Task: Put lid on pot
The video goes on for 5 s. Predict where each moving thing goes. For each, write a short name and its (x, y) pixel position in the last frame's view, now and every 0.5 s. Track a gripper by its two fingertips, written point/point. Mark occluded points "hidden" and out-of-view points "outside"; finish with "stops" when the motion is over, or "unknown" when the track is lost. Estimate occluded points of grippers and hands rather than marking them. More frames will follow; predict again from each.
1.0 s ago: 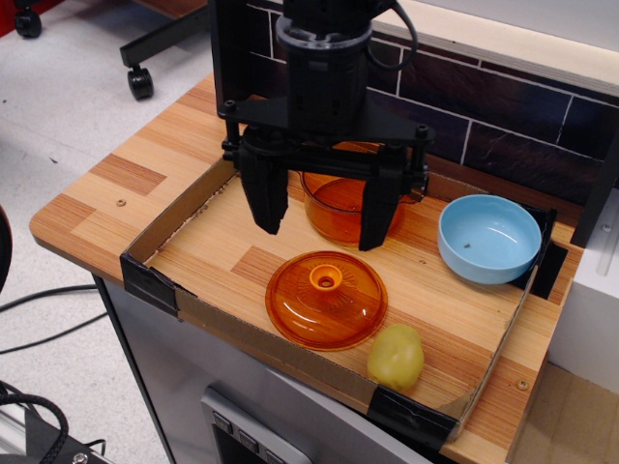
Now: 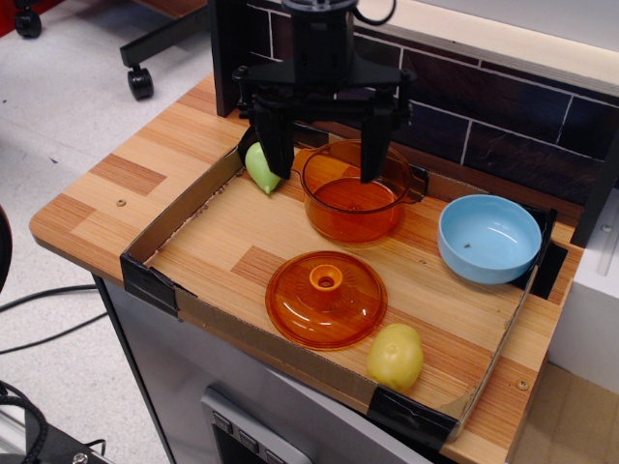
orange transparent lid: (327, 299) (327, 299) (327, 299) (327, 299) (327, 299) (324, 299) (320, 299) (340, 244) (362, 202) (369, 191) (364, 175)
black robot gripper: (283, 177)/(368, 182) (273, 202)/(354, 207) (262, 227)/(339, 233) (277, 256)/(353, 264) (285, 292)/(362, 303) (291, 295)/(355, 305) (294, 296)/(337, 302) (317, 242)/(361, 244) (343, 201)/(386, 199) (352, 190)/(394, 188) (349, 173)/(389, 170)

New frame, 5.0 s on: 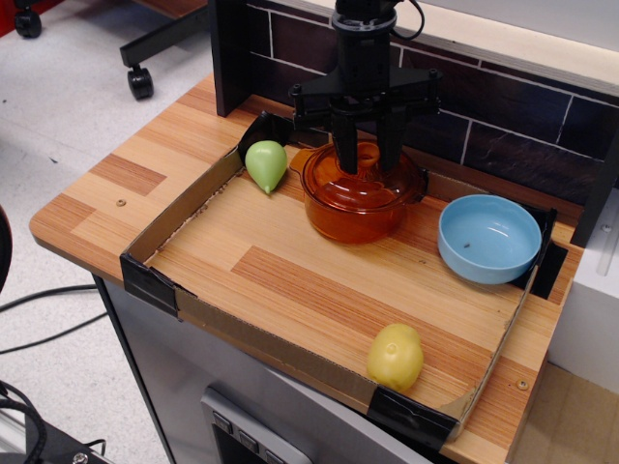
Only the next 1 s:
black robot gripper: (349, 173)/(389, 170) (329, 158)/(393, 153) (313, 130)/(399, 124)

